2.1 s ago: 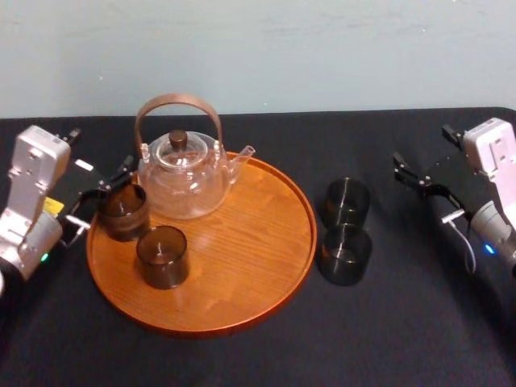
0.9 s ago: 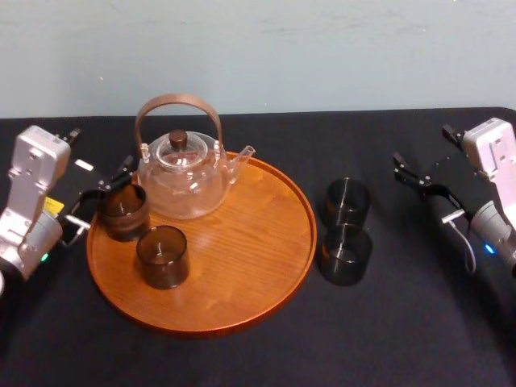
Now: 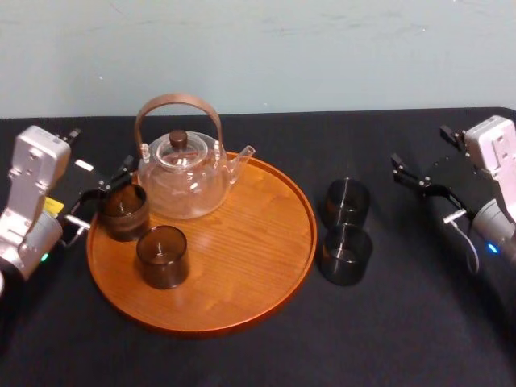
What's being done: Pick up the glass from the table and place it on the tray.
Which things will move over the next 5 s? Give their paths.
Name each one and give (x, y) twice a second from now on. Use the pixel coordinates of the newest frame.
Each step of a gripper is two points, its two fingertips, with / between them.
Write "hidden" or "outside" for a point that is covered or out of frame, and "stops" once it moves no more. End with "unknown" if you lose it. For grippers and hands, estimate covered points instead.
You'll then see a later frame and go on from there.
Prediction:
robot's right gripper: (397, 154)/(442, 130) (392, 168)/(435, 142) (384, 209)/(421, 178) (372, 247)/(402, 211) (359, 266)/(386, 226) (355, 266)/(383, 231) (350, 268)/(378, 235) (340, 260)/(368, 228) (329, 258)/(357, 225) stops

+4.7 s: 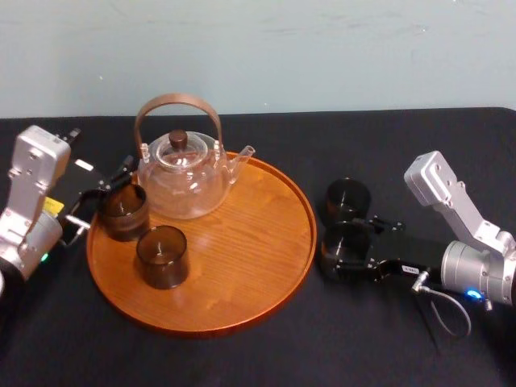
smoky brown glass: (345, 252) (348, 251) (345, 243) (332, 225) (306, 230) (276, 240) (252, 250) (252, 255) (252, 260) stops
robot's right gripper: (329, 255)/(354, 225) (329, 255)/(355, 225) (338, 246)/(361, 213) (323, 228)/(345, 191) (271, 231)/(292, 193) (239, 243)/(259, 204) (236, 260)/(256, 223) (236, 267)/(256, 232) (237, 268)/(257, 233) (237, 271)/(259, 232) (240, 271)/(262, 231)

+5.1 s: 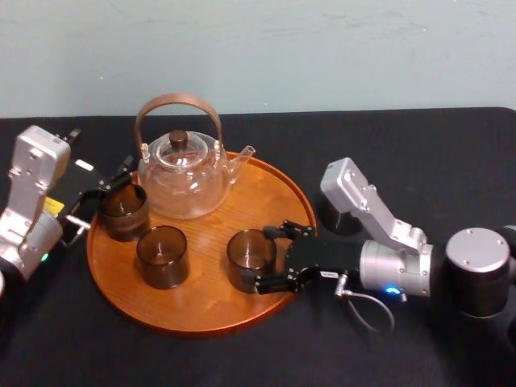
smoky brown glass: (347, 206) (347, 206) (347, 206) (347, 206) (347, 206) (347, 206) (347, 206) (347, 206) (348, 206) (349, 206) (352, 197)
robot's right gripper: (244, 272)/(265, 232) (279, 279)/(299, 239) (328, 264)/(352, 227) (363, 234)/(395, 209) (365, 222)/(399, 201) (347, 222)/(380, 199) (337, 214)/(370, 190) (327, 210)/(359, 187) (328, 209)/(357, 188) (329, 209)/(357, 187) (337, 202)/(365, 179)

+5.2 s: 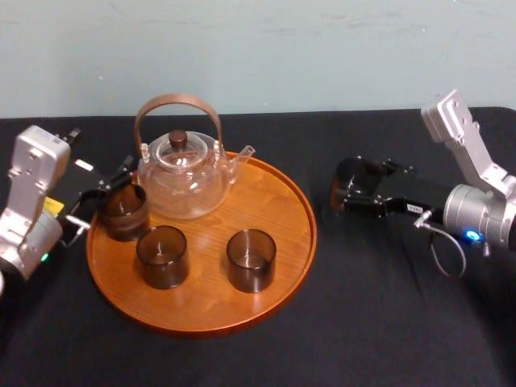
smoky brown glass: (355, 187) (331, 172) (305, 173) (283, 179) (272, 195) (272, 199) stops
robot's right gripper: (339, 190)/(367, 166) (317, 174)/(344, 148) (282, 175)/(308, 147) (264, 185)/(289, 157) (257, 201)/(281, 174) (257, 205)/(281, 178) (257, 208)/(284, 178) (257, 207)/(284, 178) (272, 208)/(299, 177) (314, 209)/(341, 176) (352, 178)/(388, 153)

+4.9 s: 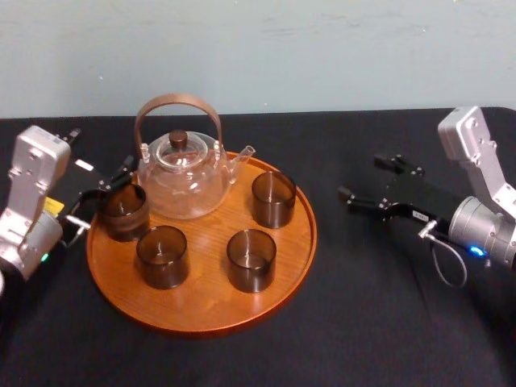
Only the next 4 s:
robot's right gripper: (343, 187)/(377, 159) (367, 168)/(409, 148) (372, 171)/(415, 154) stops

